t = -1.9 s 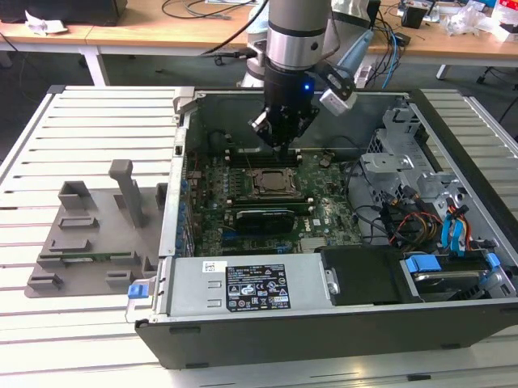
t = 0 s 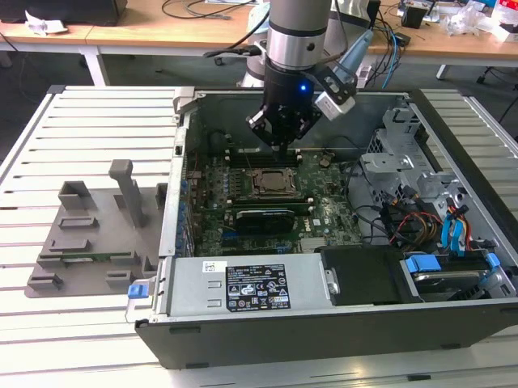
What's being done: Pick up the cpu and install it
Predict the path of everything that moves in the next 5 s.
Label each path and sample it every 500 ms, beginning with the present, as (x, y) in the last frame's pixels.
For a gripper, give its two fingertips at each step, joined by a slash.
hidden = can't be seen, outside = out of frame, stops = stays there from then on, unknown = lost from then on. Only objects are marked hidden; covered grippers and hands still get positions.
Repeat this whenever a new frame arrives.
gripper: (279, 159)/(279, 159) (279, 159)/(279, 159) (279, 159)/(278, 159) (278, 159)/(278, 159) (274, 159)/(273, 159) (266, 159)/(265, 159) (262, 159)/(262, 159) (258, 159)/(258, 159) (253, 159)/(253, 159) (247, 159)/(247, 159) (238, 155)/(238, 155)

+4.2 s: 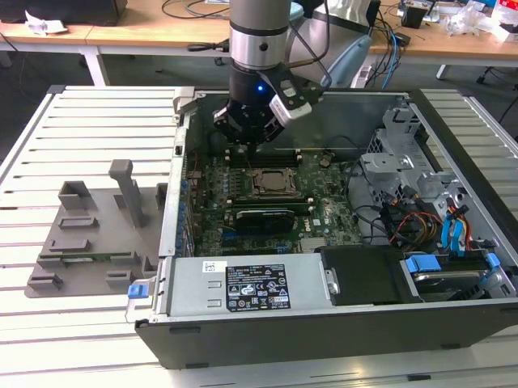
gripper: (251, 159)/(251, 159) (243, 158)/(243, 158) (236, 152)/(236, 152) (235, 149)/(235, 149) (237, 149)/(237, 149) (240, 149)/(240, 149) (243, 149)/(242, 149) (245, 149)/(245, 149) (248, 149)/(248, 149) (252, 149)/(251, 149) (255, 149)/(255, 149)

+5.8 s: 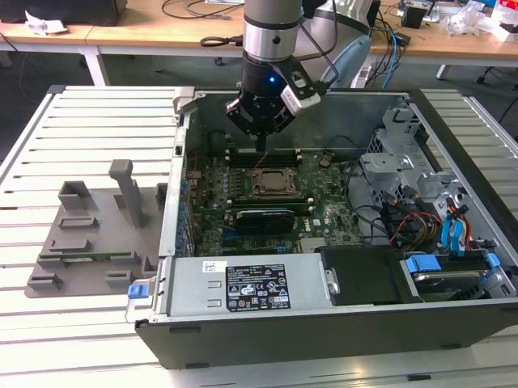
thin metal CPU socket lever: (261, 160) (261, 160) (261, 160) (261, 161) (263, 161) (264, 161) (265, 162) (268, 163) (270, 165) stops
gripper: (260, 149)/(259, 149) (260, 151)/(260, 151) (261, 152)/(260, 152) (260, 154)/(260, 154) (260, 155)/(260, 155) (262, 158)/(261, 158) (263, 160)/(263, 160) (266, 162)/(266, 162) (270, 165)/(270, 165) (275, 167)/(275, 167) (279, 168)/(279, 168)

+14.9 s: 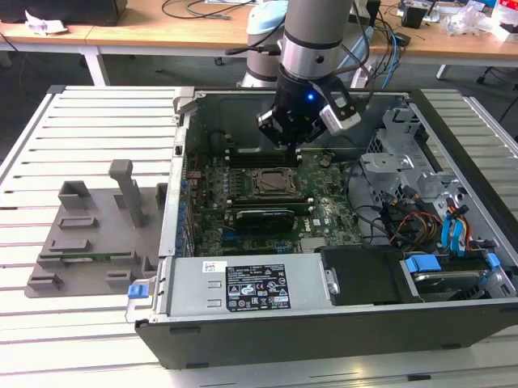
gripper: (288, 157)/(287, 157) (288, 156)/(288, 156) (293, 159)/(293, 159) (295, 167)/(294, 168) (296, 171)/(295, 171) (297, 181)/(296, 181) (290, 179)/(290, 179) (285, 186)/(285, 186) (272, 191)/(271, 191) (265, 194)/(264, 194) (260, 194)/(260, 194)

